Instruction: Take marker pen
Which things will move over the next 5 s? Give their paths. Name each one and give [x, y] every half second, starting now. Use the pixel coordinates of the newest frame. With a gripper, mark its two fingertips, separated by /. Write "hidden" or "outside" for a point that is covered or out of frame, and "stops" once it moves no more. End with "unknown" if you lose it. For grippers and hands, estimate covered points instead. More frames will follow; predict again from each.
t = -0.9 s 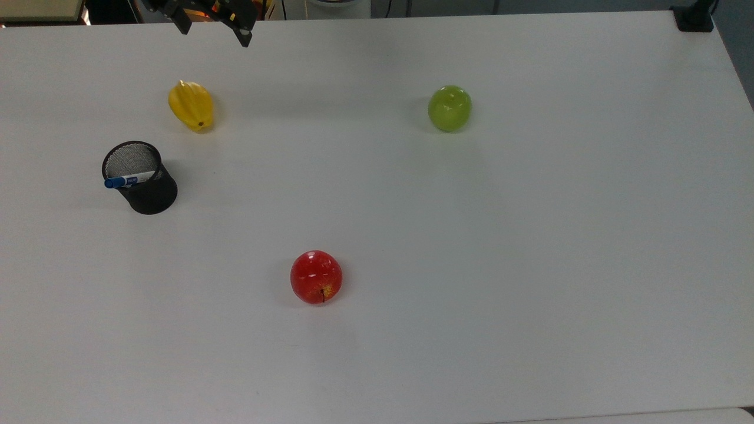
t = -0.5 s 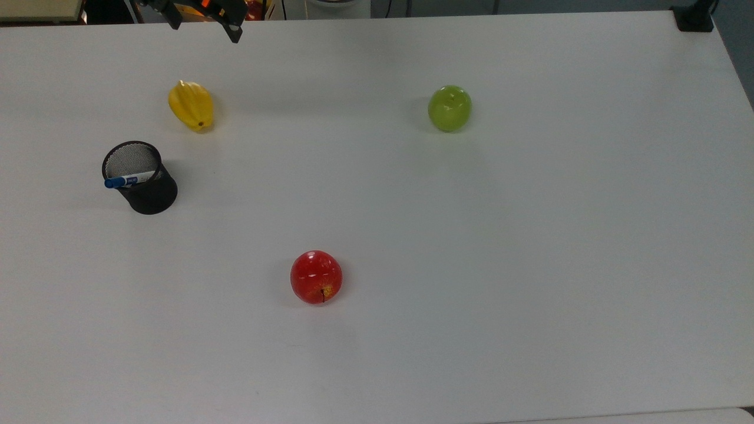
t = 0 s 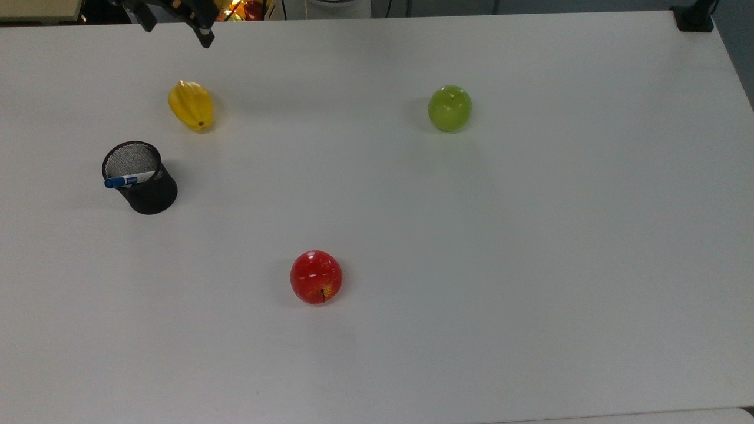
blue and white marker pen: [138, 178] [138, 178] [138, 178] [138, 178] [138, 178] [129, 174] [102, 164] [78, 145] [128, 107] [242, 92] [284, 93]
black mesh pen holder: [140, 177] [140, 177] [140, 177] [140, 177] [140, 177] [140, 176] [131, 170] stops
gripper: [156, 29]/[208, 44] [92, 71]/[139, 92] [87, 120]/[128, 147] [62, 136]/[106, 164] [85, 158]/[123, 180] [98, 169]/[113, 178] [83, 166]/[92, 172] [48, 136]/[55, 142] [87, 101]/[94, 106] [225, 98]/[235, 100] [277, 113]/[288, 114]

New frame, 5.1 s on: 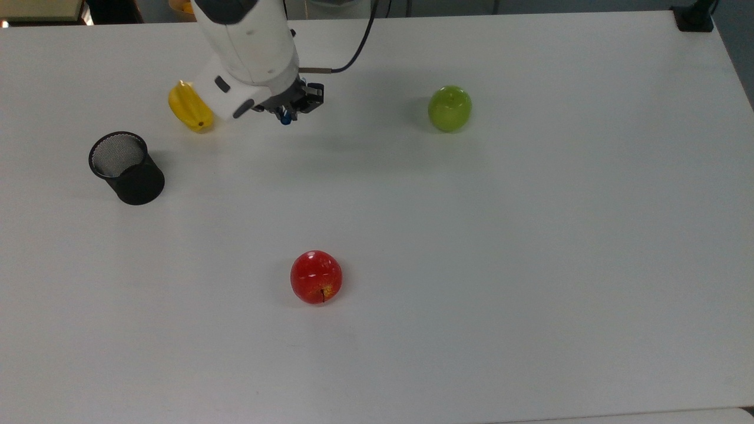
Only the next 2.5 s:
blue and white marker pen: [286, 93] hidden hidden [334, 112] stops
gripper: [282, 116]/[292, 116] [332, 122]/[342, 121] [328, 123]/[345, 122] [295, 121]/[345, 120] [233, 43]/[290, 50] outside/[271, 4]

